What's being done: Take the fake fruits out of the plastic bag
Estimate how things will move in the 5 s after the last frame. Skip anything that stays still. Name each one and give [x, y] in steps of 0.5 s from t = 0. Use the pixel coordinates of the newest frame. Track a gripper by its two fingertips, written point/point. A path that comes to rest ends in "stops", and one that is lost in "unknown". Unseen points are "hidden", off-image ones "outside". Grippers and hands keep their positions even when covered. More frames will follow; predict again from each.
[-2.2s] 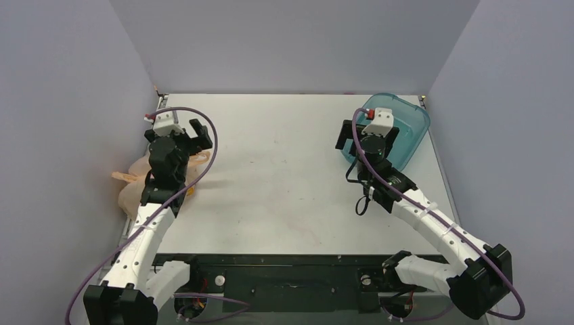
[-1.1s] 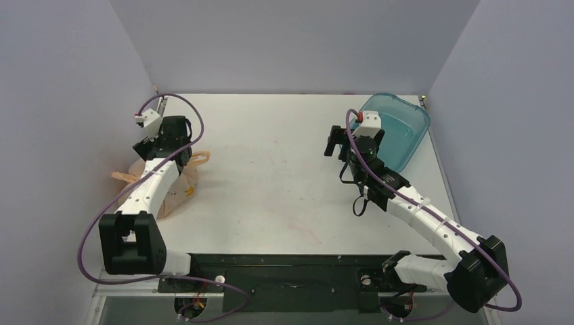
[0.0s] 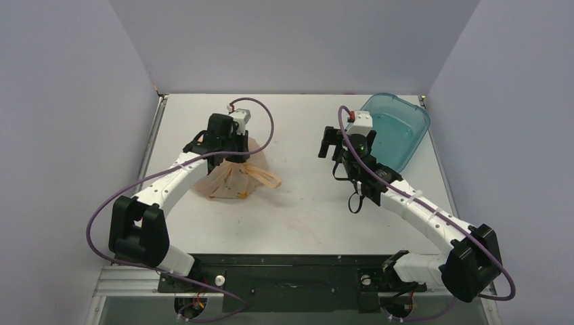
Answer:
peach plastic bag: [232, 171] [232, 171] [232, 171] [232, 171] [232, 171] [233, 171] [235, 172] [242, 171] [248, 169] stops
robot's left gripper: [247, 154]/[249, 155] [231, 151]/[244, 153] [217, 162]/[235, 164] [224, 165]/[235, 167] [235, 171]/[237, 171] [237, 170]/[237, 170] [239, 167]/[239, 167] [222, 165]/[222, 165] [207, 156]/[208, 156] [228, 159]/[242, 165] [225, 161]/[225, 161]
robot's right gripper: [323, 141]/[349, 144] [309, 140]/[335, 142] [268, 142]/[292, 143] [249, 141]/[268, 149] [243, 146]/[256, 154] [239, 156]/[251, 163] [248, 159]/[249, 159] [267, 157]/[267, 157] [272, 161]/[272, 161] [268, 162]/[270, 162] [272, 165]/[272, 165]

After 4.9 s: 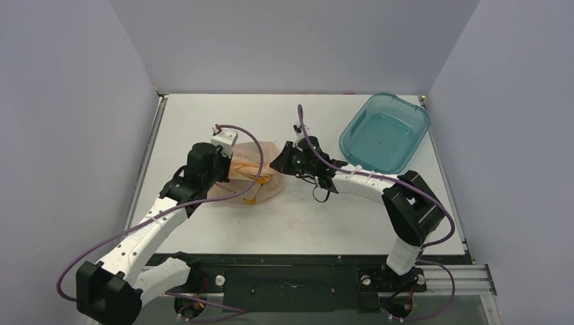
robot's left gripper: [228, 163]/[228, 163] [206, 157]/[206, 157] [208, 156]/[208, 156] [208, 156]/[208, 156] [208, 156]/[208, 156] [190, 156]/[190, 156] [215, 157]/[224, 161] [206, 154]/[223, 166] [230, 123]/[248, 131] [232, 126]/[249, 131] [244, 144]/[244, 144]
robot's right gripper: [271, 165]/[271, 165] [281, 168]/[282, 169] [274, 162]/[287, 160] [245, 159]/[261, 152] [252, 155]/[252, 155] [300, 129]/[300, 129] [284, 109]/[284, 109] [279, 115]/[279, 115] [276, 118]/[277, 119] [272, 120]/[273, 120] [275, 117]/[277, 118]

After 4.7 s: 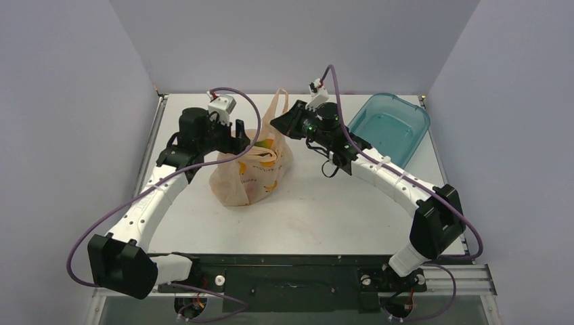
robot's left gripper: [232, 134]/[248, 140] [244, 140]/[244, 140] [243, 137]/[250, 141] [234, 132]/[245, 138] [218, 128]/[240, 134] [237, 135]/[254, 144] [250, 148]/[259, 154] [254, 150]/[254, 150] [254, 145]/[254, 145] stops
robot's right gripper: [272, 122]/[272, 122] [275, 106]/[288, 107] [289, 153]/[305, 155] [262, 154]/[275, 157] [247, 168]/[247, 168] [234, 203]/[234, 203] [237, 198]/[237, 198] [230, 219]/[230, 219] [240, 231]/[252, 213] [277, 165]/[296, 167] [267, 170]/[281, 182]

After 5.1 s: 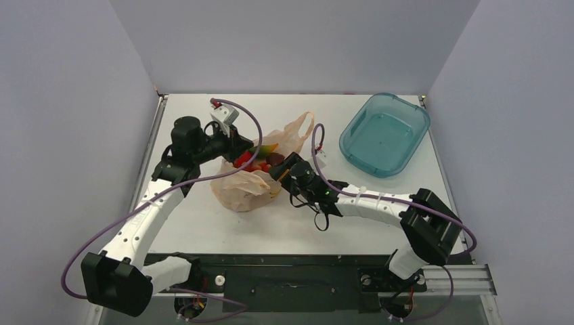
robot's left gripper: [253, 143]/[253, 143] [220, 130]/[220, 130] [236, 134]/[236, 134] [239, 135]/[239, 135] [239, 135]/[239, 135] [240, 135]/[240, 135] [246, 140]/[246, 140] [238, 142]/[244, 142] [219, 170]/[234, 167] [216, 208]/[231, 199] [234, 194]/[234, 194]
robot's right gripper: [269, 171]/[279, 179] [297, 207]/[297, 207] [289, 196]/[301, 192] [272, 198]/[285, 187] [278, 182]/[295, 174] [281, 179]/[293, 174] [225, 221]/[225, 221] [234, 242]/[234, 242] [231, 232]/[231, 232] [225, 230]/[225, 230] [234, 225]/[241, 217]

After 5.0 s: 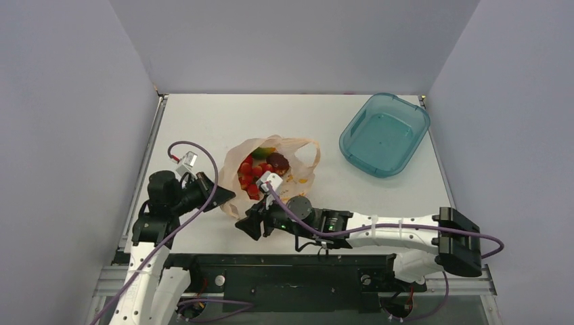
bunch of small red fruits: [256, 179] [258, 179] [259, 180] [260, 181] [261, 182] [262, 182] [261, 181] [262, 174] [290, 150] [339, 124] [376, 120]
robot's left gripper: [234, 193]/[234, 193] [239, 195]/[239, 195] [243, 196]/[243, 196] [245, 199]/[245, 199] [244, 198]/[244, 198] [244, 198]/[244, 198] [242, 198]/[242, 198] [232, 195]/[232, 195] stops
robot's right gripper: [237, 222]/[244, 214] [251, 217]/[260, 204] [259, 190]/[267, 186] [267, 186]/[279, 183] [272, 179]/[285, 180] [265, 177]/[265, 177] [261, 177]/[261, 177] [269, 166]/[269, 166] [297, 147]/[297, 147] [364, 110]/[364, 110] [392, 112]/[392, 112]

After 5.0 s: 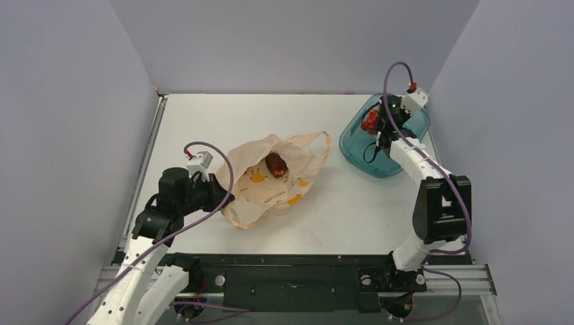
robot's right gripper: [392, 113]/[392, 113] [396, 105]/[398, 109] [400, 106]/[412, 122] [357, 110]/[373, 122] [292, 161]/[305, 158] [270, 176]/[276, 173] [264, 167]/[276, 161] [264, 166]/[282, 157] [263, 161]/[277, 154] [268, 170]/[282, 162] [265, 176]/[279, 168]

